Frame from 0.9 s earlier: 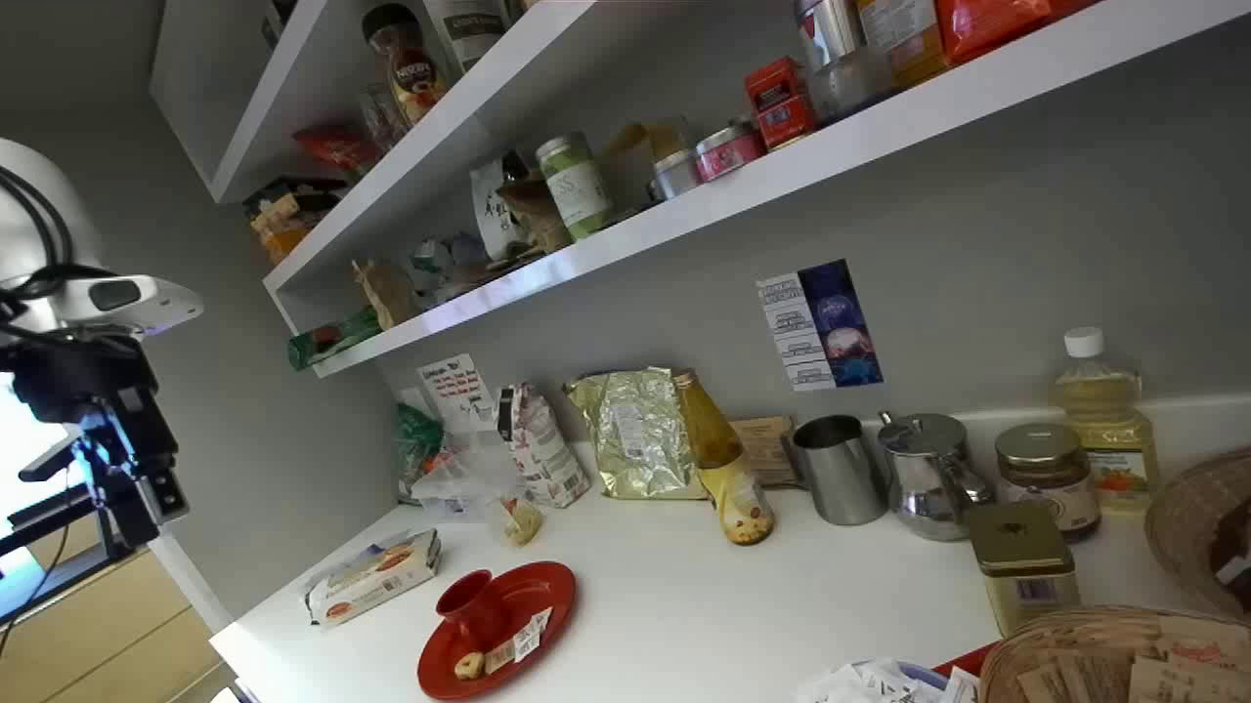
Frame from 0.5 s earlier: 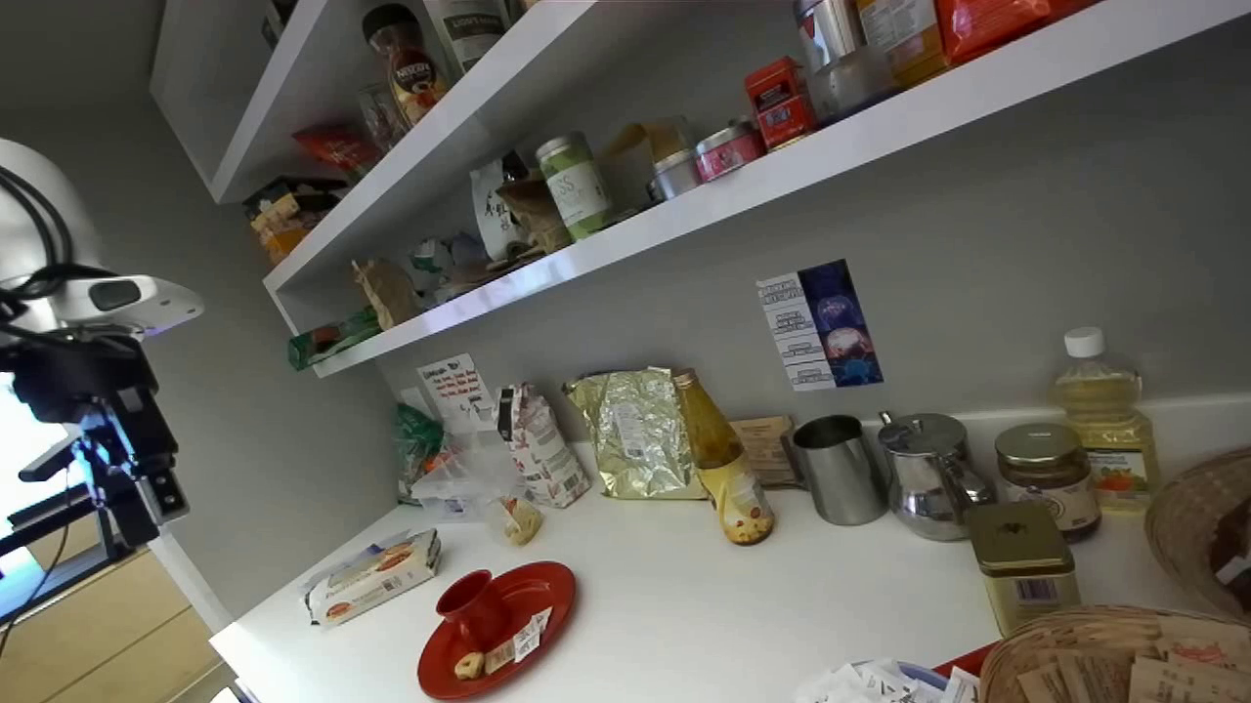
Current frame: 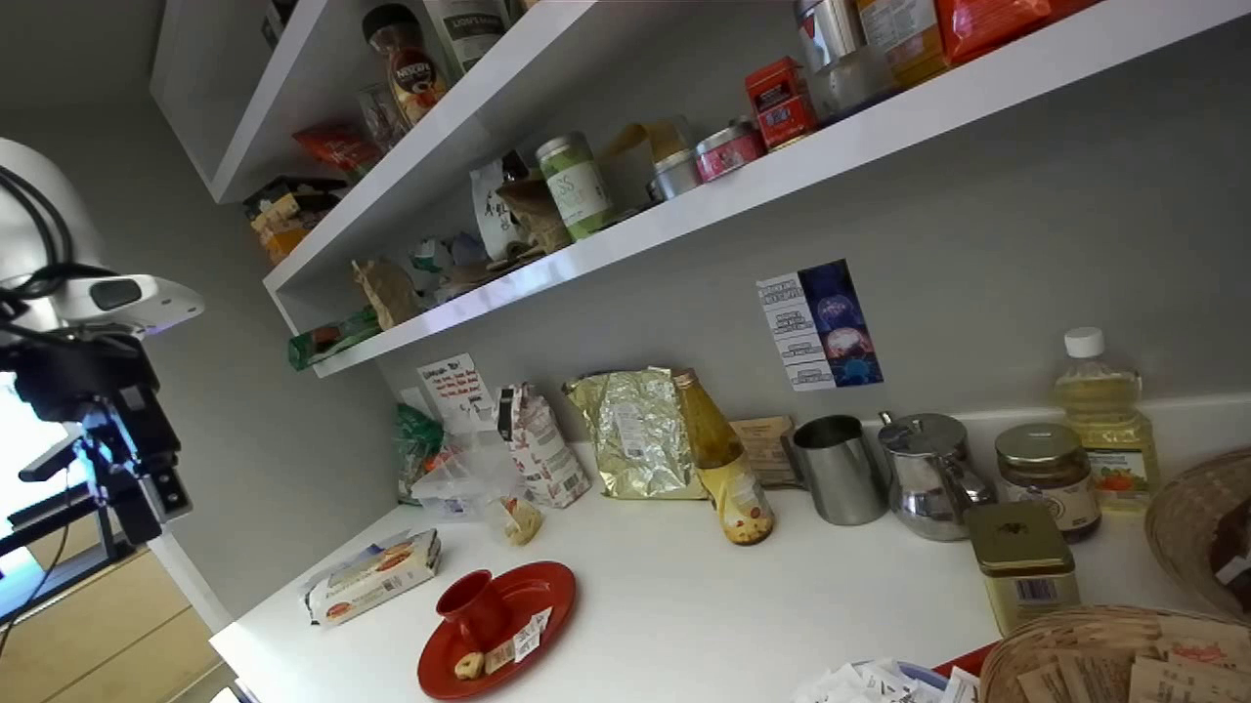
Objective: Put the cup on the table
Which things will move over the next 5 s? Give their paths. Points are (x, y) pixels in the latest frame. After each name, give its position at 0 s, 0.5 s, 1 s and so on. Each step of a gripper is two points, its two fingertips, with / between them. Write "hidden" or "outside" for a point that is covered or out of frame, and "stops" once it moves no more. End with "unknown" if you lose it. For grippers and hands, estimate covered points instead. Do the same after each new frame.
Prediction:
gripper: (179, 515)/(152, 539) (271, 466)/(236, 483) (366, 459)/(328, 464) (420, 502)/(386, 500) (436, 524)/(406, 519) (439, 556)/(412, 548) (444, 573)/(418, 564) (466, 575)/(445, 564) (483, 582)/(464, 569) (487, 600)/(468, 586) (488, 607)/(469, 593)

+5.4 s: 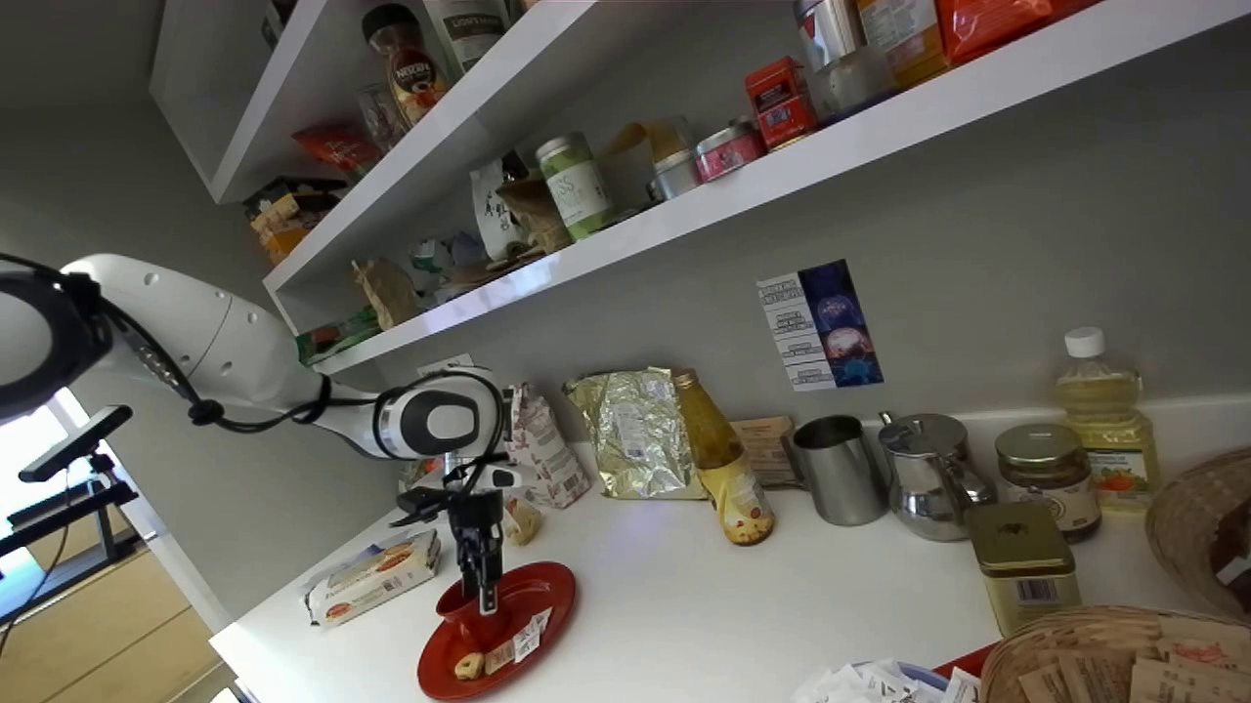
red cup: (475, 611) (478, 613) (481, 614) (487, 581) (489, 548) (503, 564) (522, 607) (529, 640) (524, 656) (522, 666) (524, 669)
gripper: (490, 615)/(472, 601) (487, 623)/(480, 617) (487, 624)/(484, 621) (479, 569)/(478, 567) (479, 532)/(479, 531) (491, 547)/(491, 545) (516, 598)/(516, 595) (517, 631)/(518, 627) (511, 650)/(511, 645) (510, 662)/(510, 658) (510, 671)/(510, 658)

